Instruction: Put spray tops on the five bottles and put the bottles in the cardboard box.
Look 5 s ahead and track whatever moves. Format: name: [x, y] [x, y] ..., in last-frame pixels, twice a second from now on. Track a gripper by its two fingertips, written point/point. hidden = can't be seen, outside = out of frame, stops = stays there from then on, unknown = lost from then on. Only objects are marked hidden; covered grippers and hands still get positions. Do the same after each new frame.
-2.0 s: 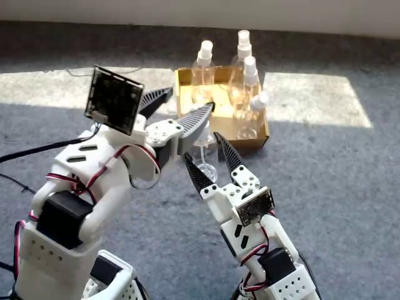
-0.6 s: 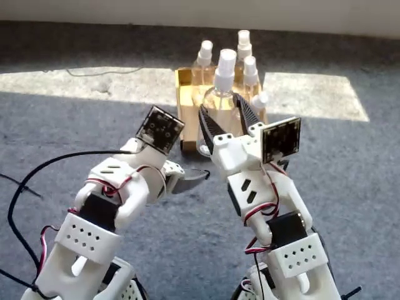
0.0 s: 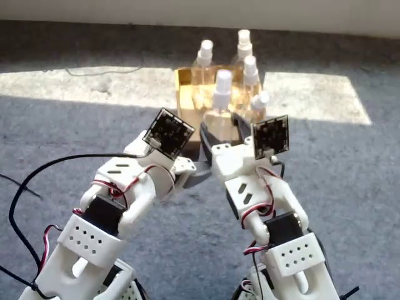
clear spray bottle: [219, 121] [226, 138] [226, 142] [225, 124] [204, 88] [200, 101] [200, 103] [200, 105] [199, 107] [201, 106] [203, 106]
left gripper: [186, 144]/[219, 165] [191, 151]/[223, 174] [190, 151]/[223, 173] [177, 141]/[214, 162] [94, 117]/[142, 119] [38, 124]/[88, 106] [37, 124]/[87, 106] stops
right gripper: [202, 123]/[233, 113] [209, 142]/[242, 130] [209, 144]/[244, 132] [208, 124]/[242, 112] [188, 88]/[219, 77] [186, 104]/[217, 94] [186, 106]/[216, 95] [186, 107]/[216, 97] [186, 108]/[216, 98] [187, 108]/[216, 98] [189, 108]/[217, 99]

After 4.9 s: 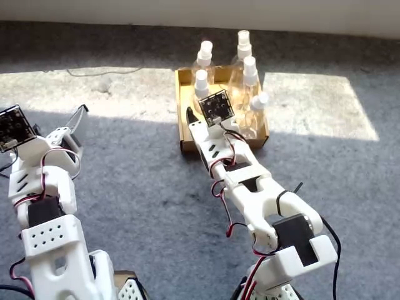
clear spray bottle: [202, 106] [205, 108] [202, 109] [204, 111] stops
left gripper: [35, 125]/[84, 106] [35, 125]/[84, 106] [35, 125]/[84, 106] [35, 125]/[84, 106] [37, 124]/[87, 105] [41, 123]/[91, 105] [49, 130]/[99, 114] [68, 147]/[118, 135] [83, 161]/[133, 152] [93, 167]/[138, 158] [98, 169]/[132, 162]
right gripper: [189, 107]/[217, 98] [192, 110]/[219, 101] [188, 111]/[218, 101] [188, 111]/[223, 99] [188, 95]/[227, 82] [195, 72]/[227, 62] [215, 89]/[229, 85] [237, 130]/[246, 128] [250, 161]/[257, 160] [249, 187]/[256, 186] [248, 213]/[255, 211]

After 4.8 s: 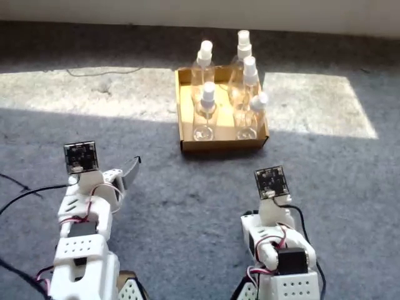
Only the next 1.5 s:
left gripper: [97, 167]/[139, 157] [99, 173]/[122, 169] [100, 178]/[109, 179] [100, 178]/[109, 179]

